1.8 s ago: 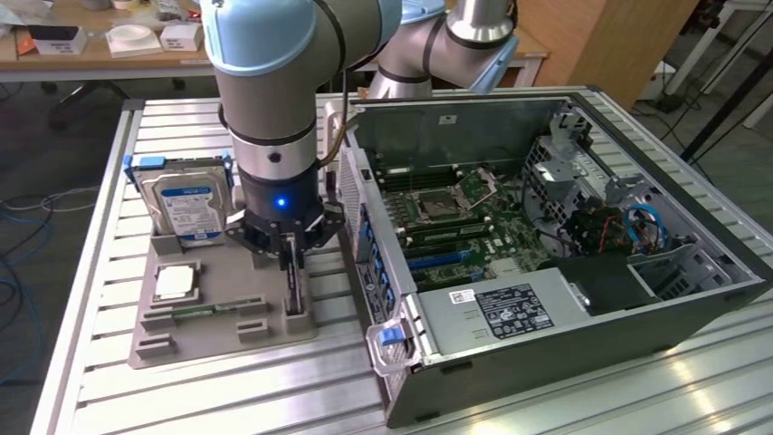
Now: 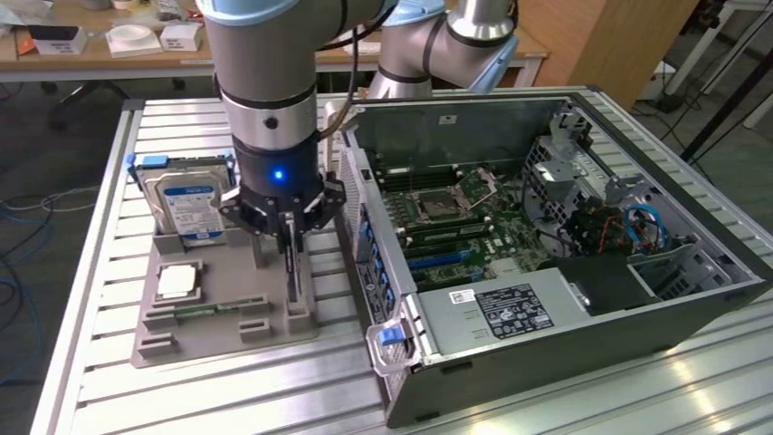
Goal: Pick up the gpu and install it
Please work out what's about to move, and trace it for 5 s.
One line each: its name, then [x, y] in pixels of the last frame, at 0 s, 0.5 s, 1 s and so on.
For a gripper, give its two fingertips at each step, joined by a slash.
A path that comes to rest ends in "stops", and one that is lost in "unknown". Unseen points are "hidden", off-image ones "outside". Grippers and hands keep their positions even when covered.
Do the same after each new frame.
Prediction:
graphics card: [291, 253] [290, 246] [289, 240] [288, 233] [287, 225] [287, 217] [287, 207] [286, 197] [286, 186] [285, 176] [284, 167]
gripper: [298, 249]/[285, 250] [298, 243]/[284, 244] [297, 235]/[283, 237] [297, 227]/[282, 228] [296, 220]/[281, 221] [296, 212]/[280, 214] [295, 204]/[279, 205] [294, 194]/[278, 195] [293, 183]/[277, 184] [293, 173]/[276, 174] [292, 164]/[275, 165]

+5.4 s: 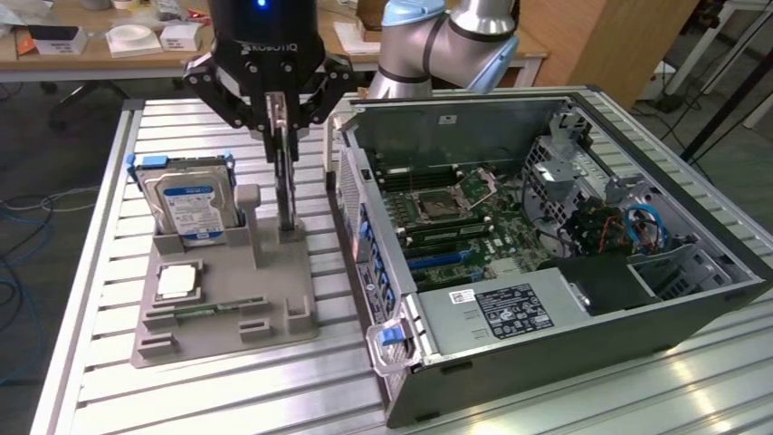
graphics card: [284, 161] [285, 159] [286, 157] [296, 156] [307, 155] [319, 154] [331, 153] [342, 151] [353, 150] [363, 149] [373, 148]
gripper: [292, 160]/[274, 161] [292, 157]/[274, 158] [293, 156]/[276, 157] [302, 156]/[285, 157] [313, 155]/[296, 156] [324, 154]/[308, 154] [336, 153]/[319, 154] [346, 152]/[330, 153] [357, 151]/[340, 152] [367, 150]/[351, 151] [376, 149]/[361, 150]

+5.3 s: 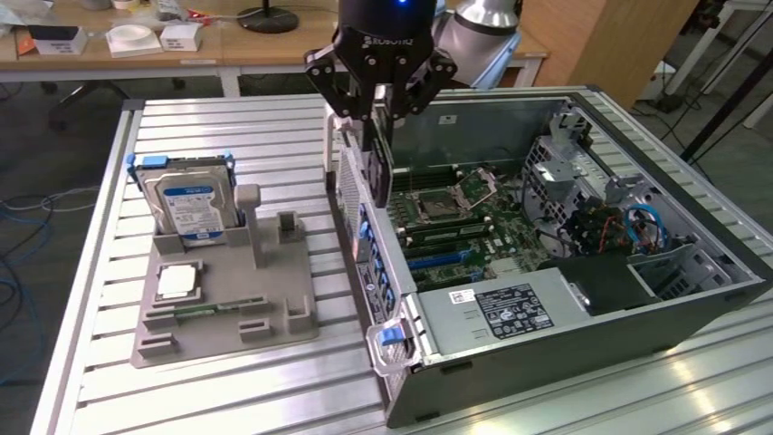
graphics card: [379, 147] [388, 146] [397, 145] [407, 144] [416, 143] [427, 142] [443, 141] [455, 140] [464, 139] [473, 138] [480, 137]
gripper: [382, 148]/[366, 149] [390, 148]/[374, 149] [398, 147]/[383, 148] [408, 146]/[392, 147] [417, 145]/[402, 146] [426, 144]/[411, 145] [443, 143]/[428, 144] [456, 142]/[442, 143] [465, 141]/[452, 142] [474, 140]/[461, 141] [484, 139]/[470, 140]

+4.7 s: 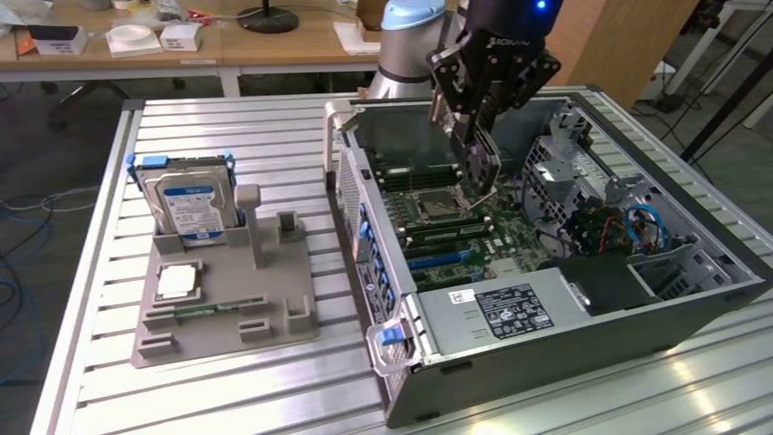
graphics card: [476, 138] [482, 137] [489, 136] [495, 135] stops
gripper: [478, 140]/[464, 141] [487, 139]/[474, 140] [496, 138]/[483, 139] [505, 137]/[492, 138] [512, 137]/[499, 138] stops

